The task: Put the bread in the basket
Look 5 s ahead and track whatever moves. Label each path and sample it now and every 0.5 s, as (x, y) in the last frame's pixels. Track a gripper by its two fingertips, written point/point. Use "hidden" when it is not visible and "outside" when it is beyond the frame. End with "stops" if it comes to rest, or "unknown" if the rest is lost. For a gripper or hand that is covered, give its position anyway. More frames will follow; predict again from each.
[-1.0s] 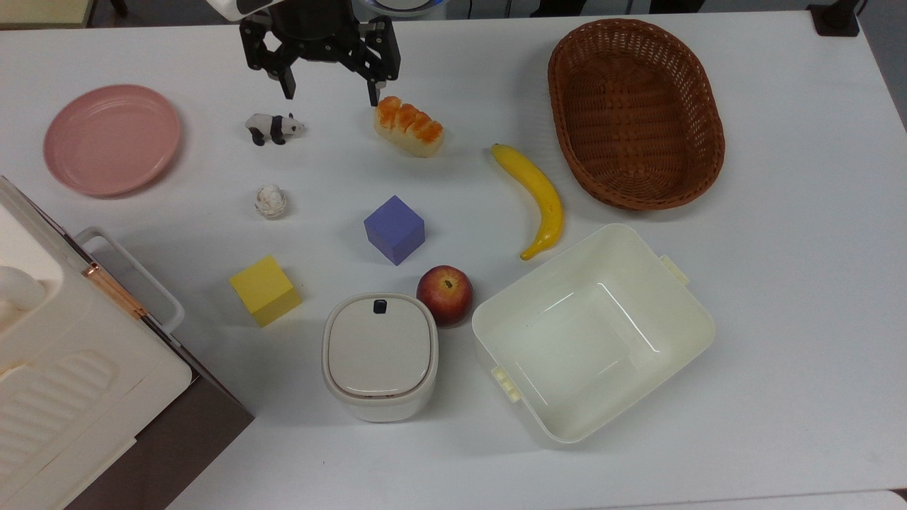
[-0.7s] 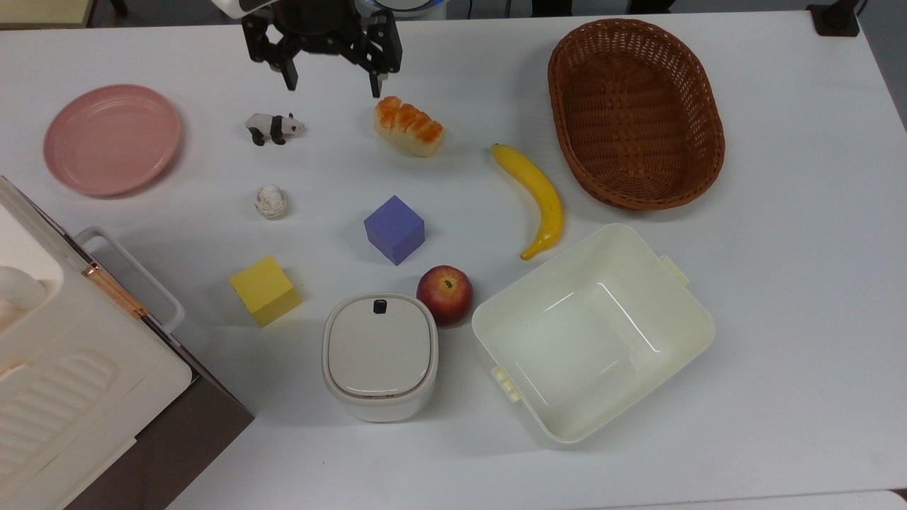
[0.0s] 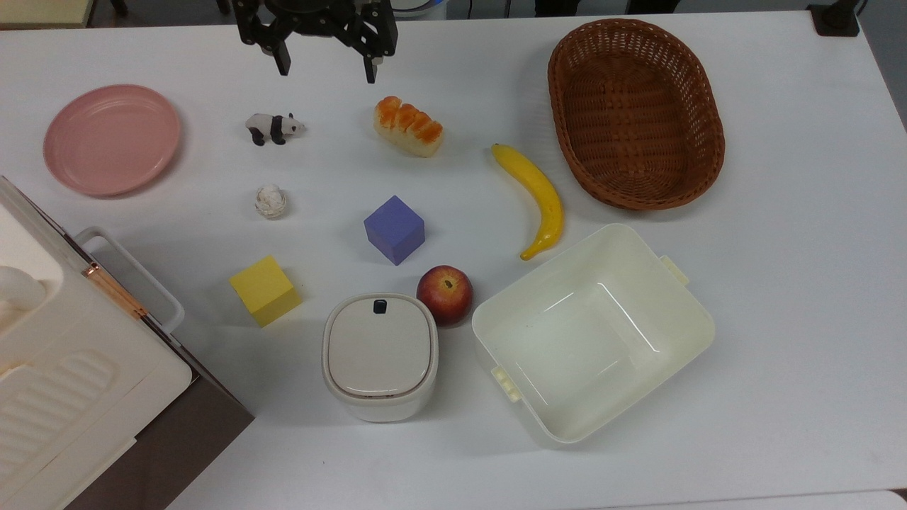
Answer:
gripper: (290, 70)/(369, 76) (318, 76)/(398, 79) (315, 74)/(393, 77) (298, 50)/(376, 53) (310, 46)/(385, 39) (311, 42)/(380, 17) (335, 53)/(395, 27) (359, 81)/(402, 48) (376, 114)/(409, 75) (388, 144)/(420, 107) (386, 147)/(419, 110)

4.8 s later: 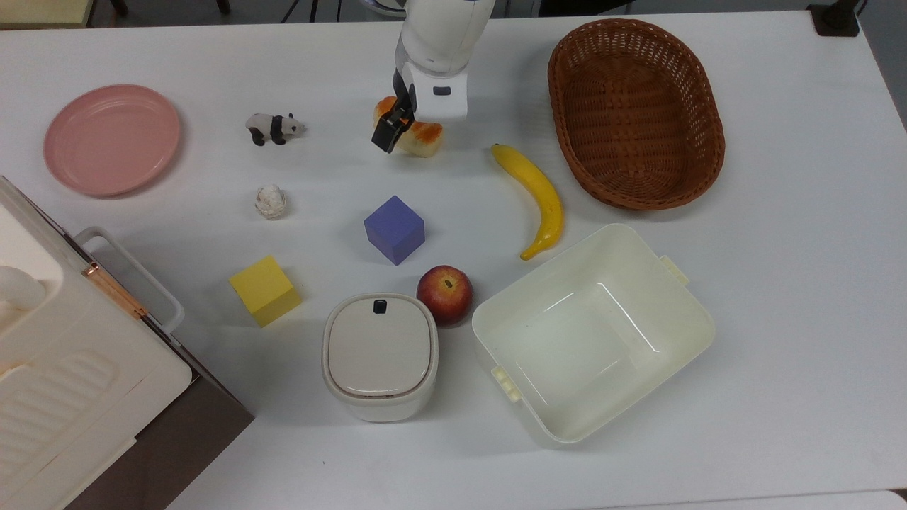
bread roll: (408, 126) (408, 126) (409, 125) (410, 126) (421, 133) (483, 127) (572, 100) (600, 97) (608, 107) (623, 126) (639, 125)
gripper: (386, 146)/(419, 110) (387, 144)/(419, 107) (398, 144)/(427, 108) (408, 135)/(416, 126) (420, 144)/(425, 140) (476, 136)/(483, 135) (569, 108)/(576, 107) (617, 88)/(628, 84) (595, 94)/(645, 78) (588, 96)/(640, 81) (458, 93)/(524, 95)

